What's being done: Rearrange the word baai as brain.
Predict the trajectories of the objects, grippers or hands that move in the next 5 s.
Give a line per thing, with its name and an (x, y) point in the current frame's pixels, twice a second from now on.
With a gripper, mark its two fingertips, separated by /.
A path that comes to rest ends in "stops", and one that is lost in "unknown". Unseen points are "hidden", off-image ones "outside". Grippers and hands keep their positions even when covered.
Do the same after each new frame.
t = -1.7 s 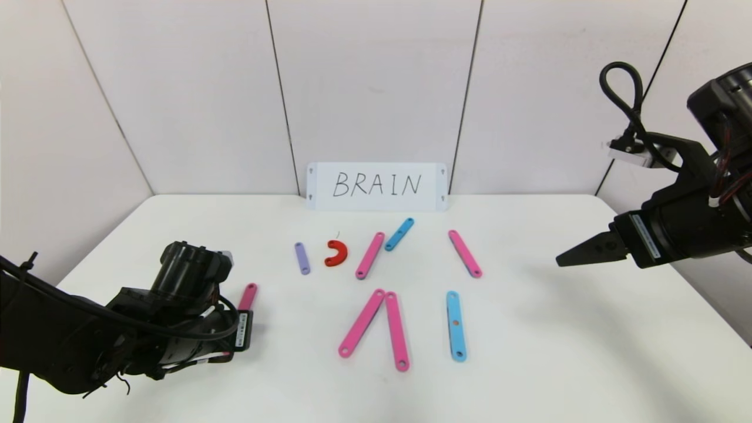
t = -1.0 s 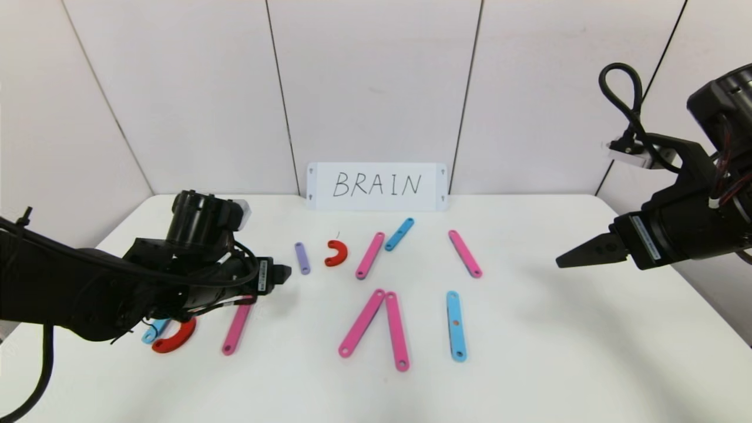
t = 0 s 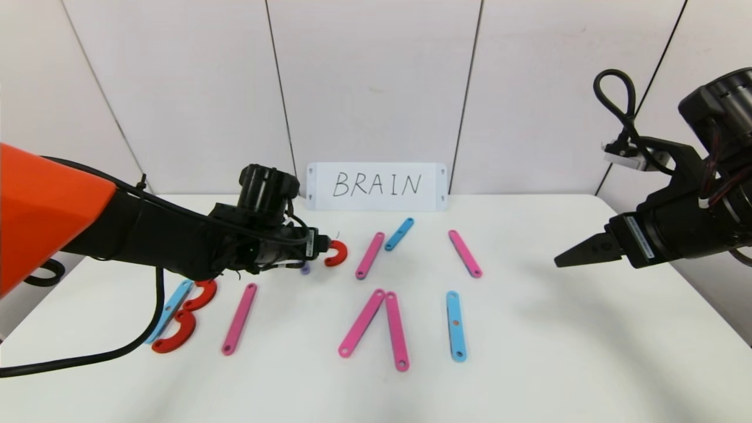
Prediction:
robot's left gripper: (277, 240)/(325, 242) (298, 238)/(344, 242) (308, 245)/(353, 250) (310, 248)/(355, 253) (312, 248)/(356, 253) (314, 251)/(357, 255) (318, 250)/(354, 254) (333, 250)/(339, 251) (333, 250)/(339, 251) (327, 242)/(334, 243) (310, 250)/(317, 250)

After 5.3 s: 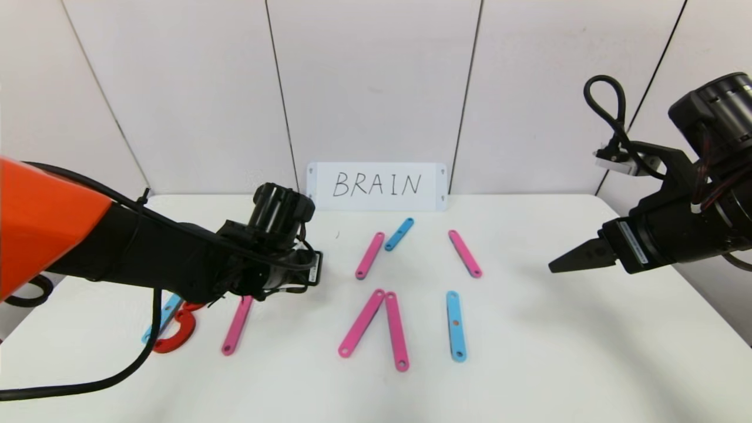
robot's left gripper: (297, 261)/(304, 262) (273, 279)/(281, 280) (267, 292)/(274, 292) (268, 298)/(276, 299) (268, 303)/(276, 304) (256, 299)/(289, 300) (255, 284)/(308, 288) (248, 283)/(302, 286) (234, 293)/(288, 293) (236, 298)/(289, 299) (239, 303)/(292, 304)

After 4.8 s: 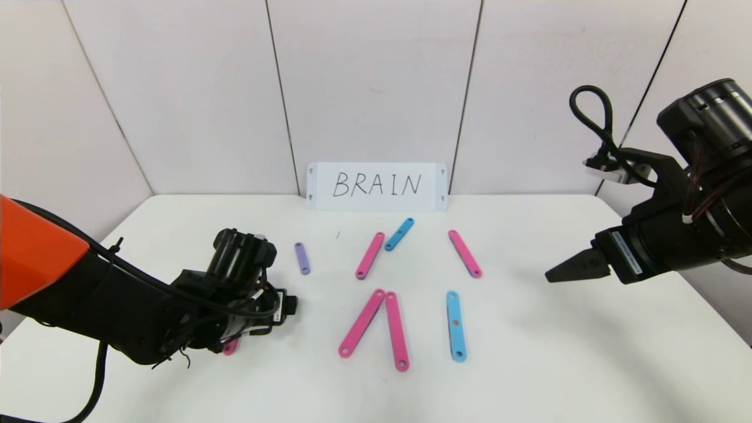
robot's left gripper: (238, 301)/(291, 302) (241, 304)/(294, 306) (243, 305)/(295, 308) (241, 301)/(294, 303) (232, 259)/(285, 257) (255, 243)/(305, 236) (270, 256)/(318, 245) (281, 256)/(327, 245) (284, 258)/(329, 245) (281, 257)/(326, 244) (277, 262)/(323, 250)

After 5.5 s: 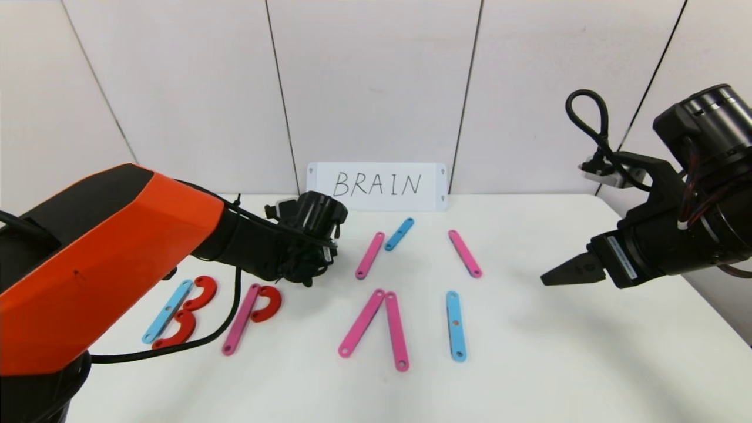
robot's left gripper: (278, 260)/(323, 249) (276, 259)/(322, 248) (277, 260)/(321, 250) (292, 260)/(309, 257) (297, 258)/(303, 256) (289, 248)/(296, 247) (270, 267)/(278, 265) (262, 297)/(270, 294) (252, 322)/(260, 318) (246, 340)/(255, 337) (245, 342)/(255, 338)

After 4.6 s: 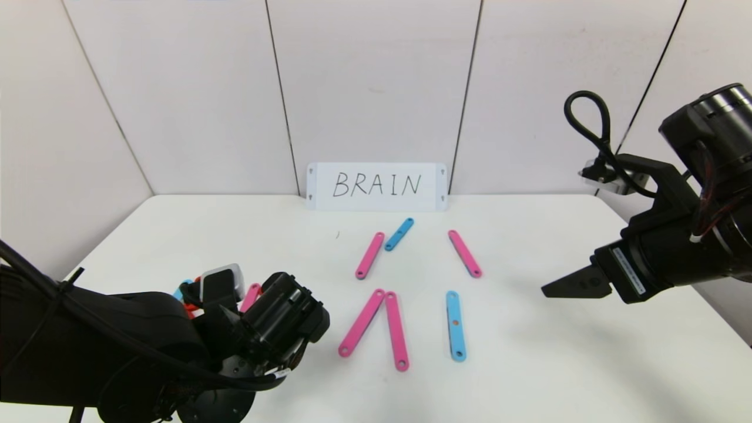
robot's left gripper: (246, 340)/(255, 337) (245, 343)/(255, 340) (246, 348)/(256, 344) (247, 349)/(256, 345) (246, 350)/(255, 347) (251, 349)/(260, 345) (249, 347)/(257, 344) (248, 346)/(265, 340) (234, 342)/(291, 321) (231, 273)/(300, 257) (242, 220)/(314, 206)
robot's right gripper: (552, 286)/(603, 264) (552, 286)/(602, 264) (551, 287)/(602, 264) (551, 287)/(601, 264) (550, 288)/(601, 265) (550, 287)/(601, 265) (550, 288)/(600, 265) (551, 287)/(601, 264) (550, 288)/(600, 265) (551, 287)/(601, 265) (530, 267)/(579, 246)

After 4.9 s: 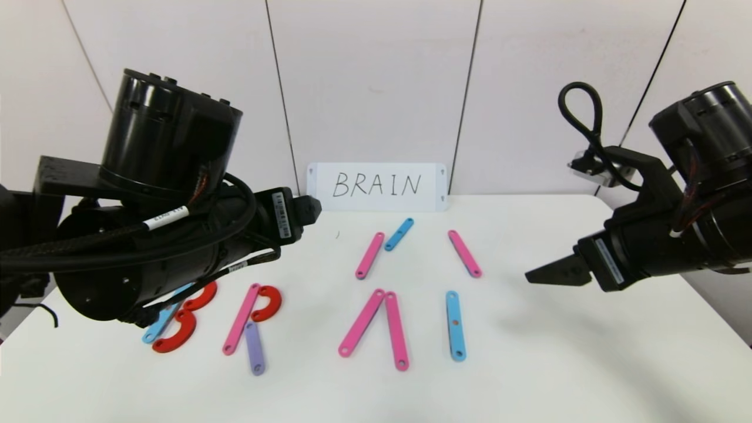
robot's left gripper: (241, 221)/(313, 208) (237, 218)/(311, 207) (229, 211)/(302, 198) (205, 196)/(280, 183) (167, 191)/(240, 186) (175, 200)/(248, 197) stops
robot's right gripper: (538, 275)/(588, 253) (482, 242)/(530, 223) (437, 222)/(482, 206) (386, 235)/(429, 215) (366, 248)/(408, 226) (369, 250)/(413, 234) (360, 261)/(403, 245) (354, 265)/(397, 247) (361, 263)/(402, 247) (371, 256)/(412, 242) (372, 254)/(414, 240)

